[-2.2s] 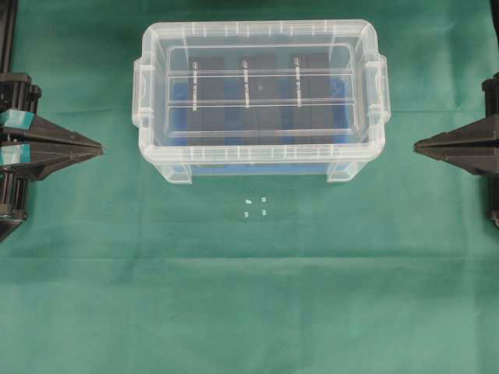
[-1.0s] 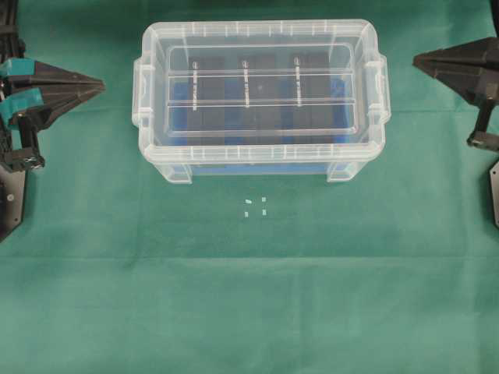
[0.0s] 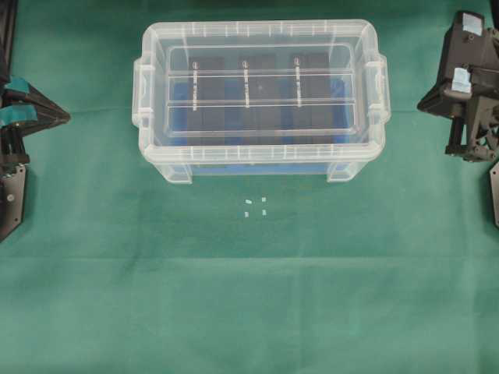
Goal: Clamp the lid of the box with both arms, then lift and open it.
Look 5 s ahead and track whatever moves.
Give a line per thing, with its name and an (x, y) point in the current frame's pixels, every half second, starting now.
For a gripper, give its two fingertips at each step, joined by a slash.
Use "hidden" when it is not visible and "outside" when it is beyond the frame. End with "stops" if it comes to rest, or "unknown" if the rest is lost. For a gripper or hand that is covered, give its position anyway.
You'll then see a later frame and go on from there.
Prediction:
clear plastic lid: (261, 90) (261, 90) (261, 90) (261, 90) (261, 90) (261, 90) (261, 89) (260, 89) (260, 89) (259, 83) (258, 78)
robot's left gripper: (65, 116)/(65, 117) (76, 113)/(76, 114) (97, 93)/(98, 93) (96, 101)/(96, 101) (93, 104)/(93, 105) (125, 101)/(125, 102) (137, 99)/(137, 100) (137, 99)/(137, 100) (137, 99)/(137, 100) (134, 94)/(134, 94) (128, 84)/(128, 85)
robot's right gripper: (425, 104)/(426, 102) (426, 95)/(427, 93) (422, 74)/(423, 72) (422, 79)/(423, 77) (422, 79)/(422, 77) (404, 83)/(404, 80) (381, 82)/(381, 80) (379, 82)/(379, 79) (378, 84)/(378, 82) (381, 80)/(381, 78) (389, 69)/(389, 66)

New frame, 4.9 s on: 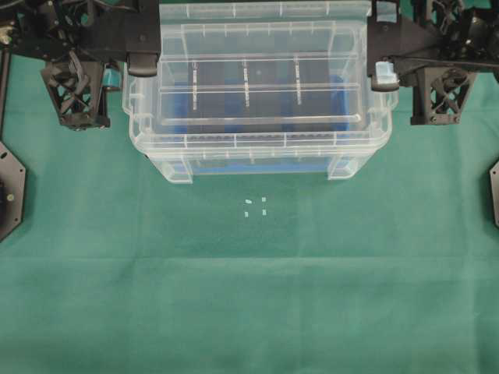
clear plastic lid: (258, 76) (260, 89) (261, 143) (260, 199) (255, 245) (254, 255) (254, 263) (254, 271) (252, 278) (253, 280) (256, 278)
robot's left gripper: (129, 85)/(129, 86) (127, 95)/(127, 96) (127, 148)/(127, 149) (122, 205)/(122, 206) (116, 247)/(116, 248) (119, 253)/(118, 253) (128, 266)/(128, 266) (135, 273)/(135, 273) (143, 281)/(143, 281) (139, 282)/(139, 283) (119, 279)/(119, 280)
robot's right gripper: (387, 70)/(388, 68) (389, 84)/(389, 82) (392, 134)/(392, 132) (396, 188)/(396, 185) (393, 232)/(393, 230) (392, 245)/(392, 242) (387, 248)/(387, 246) (374, 261)/(374, 259) (364, 273)/(364, 271) (363, 275)/(363, 273) (394, 270)/(394, 268)

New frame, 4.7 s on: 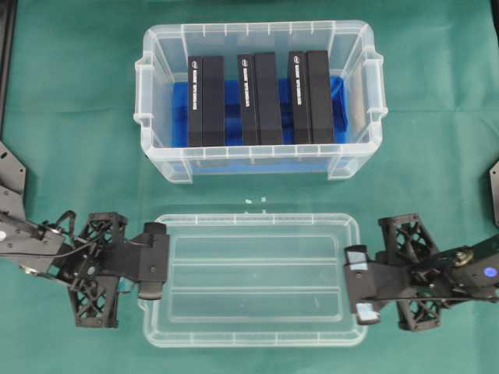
robot's left gripper: (136, 282)/(136, 283) (111, 278)/(111, 279) (116, 288)/(116, 288) (128, 304)/(128, 304) (128, 311)/(128, 312) (135, 288)/(135, 289) (142, 214)/(142, 215) (109, 94)/(110, 95) (116, 59)/(116, 60) (112, 68)/(112, 69) (112, 69)/(113, 70)
robot's right gripper: (374, 274)/(374, 272) (397, 269)/(397, 267) (389, 275)/(389, 272) (379, 289)/(379, 286) (380, 301)/(380, 299) (375, 276)/(375, 273) (357, 166)/(358, 163) (370, 76)/(371, 72) (395, 35)/(396, 32) (393, 44)/(394, 41) (392, 47)/(393, 44)

